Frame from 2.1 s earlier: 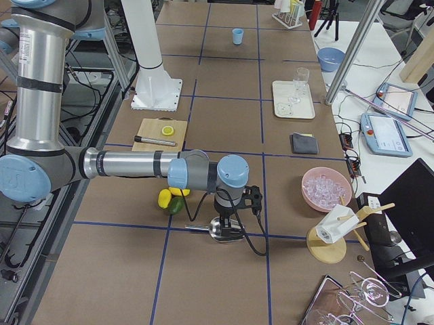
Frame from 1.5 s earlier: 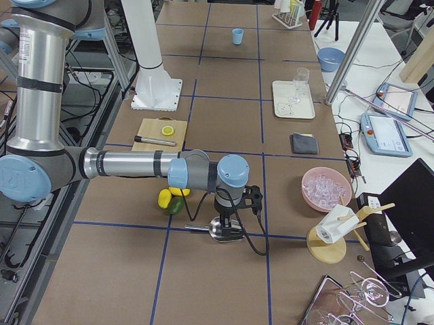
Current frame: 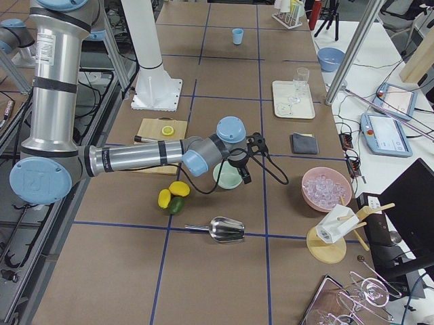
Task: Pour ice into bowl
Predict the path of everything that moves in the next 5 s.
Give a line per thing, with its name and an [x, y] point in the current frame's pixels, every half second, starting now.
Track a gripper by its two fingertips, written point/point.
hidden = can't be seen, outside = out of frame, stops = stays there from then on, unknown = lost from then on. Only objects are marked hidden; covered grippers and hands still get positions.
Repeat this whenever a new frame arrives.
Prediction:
pale green bowl: [228, 176] [228, 176] [228, 176] [228, 176] [229, 172] [236, 149] [241, 121] [241, 97] [242, 81] [242, 74] [238, 73]
robot's right gripper: [238, 162]/[247, 181] [231, 168]/[239, 185] [228, 176]/[236, 192] [228, 180]/[236, 194] [233, 185]/[234, 187] [237, 169]/[238, 169] [242, 132]/[242, 133] [242, 106]/[242, 106] [241, 90]/[240, 91] [240, 79]/[240, 80] [234, 78]/[234, 78]

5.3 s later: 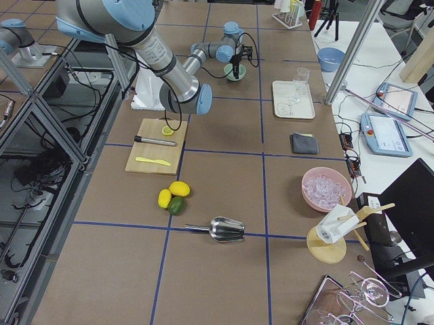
robot's left gripper: outside/[235, 1] outside/[237, 0] outside outside outside [248, 3]/[243, 7] [236, 14]/[233, 18] [228, 29]/[227, 34] [228, 33]/[227, 39] [230, 38]/[229, 44] [231, 38]/[230, 45]
robot's right gripper: [238, 74]/[238, 79] [255, 70]/[256, 81] [265, 98]/[271, 111] [265, 158]/[275, 175] [255, 174]/[263, 194] [252, 177]/[260, 198] [251, 178]/[258, 199] stops

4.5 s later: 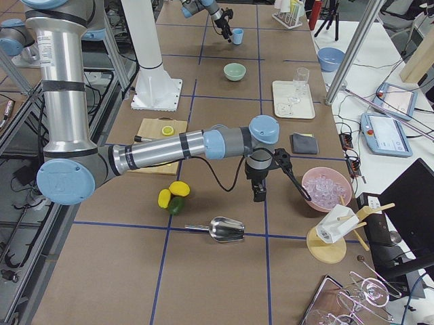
light blue cup: [237, 37] [238, 37] [238, 37] [238, 37] [239, 36] [240, 36] [241, 36] [243, 32] [247, 28] [252, 28] [255, 30]
robot's left gripper: [231, 38]/[230, 44] [231, 38]/[230, 45] [233, 37]/[233, 43] [236, 37]/[236, 44] [237, 38]/[237, 44] [239, 37]/[238, 43] [240, 36]/[240, 42] [241, 37]/[241, 41] [248, 29]/[246, 34] [255, 27]/[251, 34] [261, 33]/[258, 40]

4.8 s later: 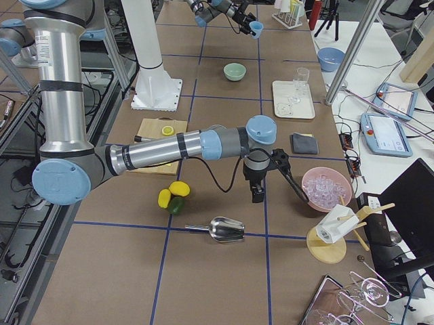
light blue cup: [256, 29] [255, 32] [254, 35] [252, 39] [248, 46] [245, 50] [244, 50] stops
robot's left gripper: [258, 30]/[255, 37] [264, 34]/[260, 41] [262, 32]/[259, 42] [257, 38]/[253, 48] [252, 45]/[248, 55] [249, 48]/[245, 57] [248, 48]/[245, 56] [246, 51]/[243, 58] stops
robot's right gripper: [248, 180]/[255, 201] [246, 182]/[252, 203] [244, 183]/[251, 204] [243, 183]/[249, 204] [242, 184]/[248, 205] [242, 185]/[248, 206] [241, 185]/[247, 206] stops

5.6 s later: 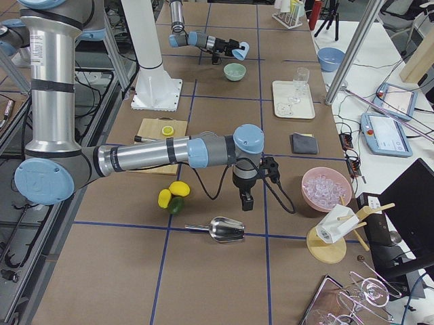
light blue cup: [241, 51] [240, 49] [238, 48] [237, 47] [236, 49] [237, 47] [241, 39] [243, 34] stops
robot's left gripper: [244, 51]/[241, 56] [244, 50]/[241, 55] [243, 45]/[240, 53] [241, 45]/[237, 56] [240, 49]/[236, 56] [241, 48]/[237, 54] [245, 39]/[242, 45] [243, 35]/[242, 39] [245, 30]/[245, 34] [245, 31]/[245, 35] [243, 33]/[242, 38]

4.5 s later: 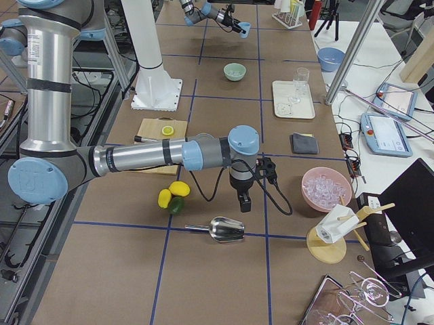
robot's left gripper: [245, 31]/[245, 35] [243, 34]/[242, 38] [241, 36]/[240, 40] [240, 34]/[239, 40] [240, 33]/[238, 40] [244, 27]/[241, 34] [249, 20]/[244, 27] outside/[252, 6] outside outside outside
robot's right gripper: [238, 188]/[244, 210] [238, 188]/[244, 210] [238, 188]/[244, 210] [238, 188]/[244, 210] [238, 188]/[244, 210] [238, 188]/[244, 210] [238, 188]/[244, 210] [238, 189]/[244, 210] [238, 188]/[244, 210] [240, 178]/[246, 199] [241, 137]/[248, 155]

